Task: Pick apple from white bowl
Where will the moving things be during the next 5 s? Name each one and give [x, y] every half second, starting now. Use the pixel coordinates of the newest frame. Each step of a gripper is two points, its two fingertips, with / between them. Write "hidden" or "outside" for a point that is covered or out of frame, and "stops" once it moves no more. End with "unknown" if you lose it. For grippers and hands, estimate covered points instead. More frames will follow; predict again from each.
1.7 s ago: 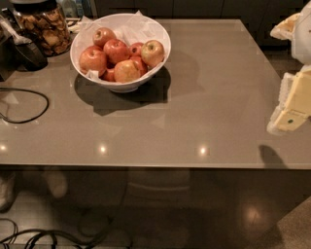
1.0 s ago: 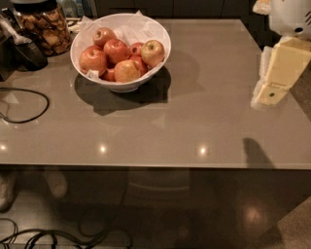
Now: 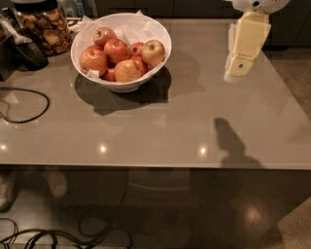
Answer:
robot gripper with yellow fingers: [231, 80]/[224, 0] [227, 78]/[222, 0] [213, 68]/[209, 0] [197, 55]/[194, 0] [188, 46]/[185, 0] [180, 38]/[177, 0] [173, 32]/[171, 0] [167, 30]/[166, 0] [163, 38]/[162, 3] [160, 46]/[159, 8] [157, 50]/[156, 15]

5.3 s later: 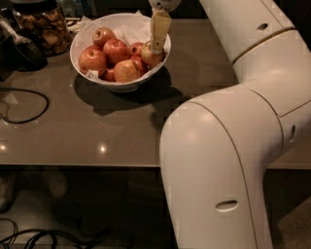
robot gripper with yellow fingers: [156, 52]/[155, 18] [154, 55]/[153, 22] [152, 56]/[152, 25] [151, 57]/[150, 27] [151, 59]/[151, 29] [152, 63]/[151, 33] [153, 66]/[152, 36] [153, 67]/[153, 40] [153, 65]/[153, 45] [152, 64]/[152, 44] [151, 62]/[151, 42]

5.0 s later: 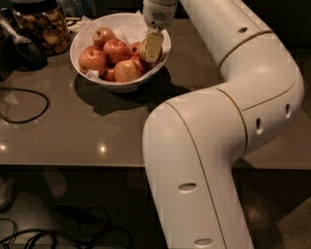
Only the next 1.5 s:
yellow-red apple: [150, 51] [152, 40] [152, 30] [144, 19]
robot gripper with yellow fingers: [151, 62]/[151, 42] [152, 52]/[152, 31] [151, 43]/[152, 21] [145, 32]/[145, 10]

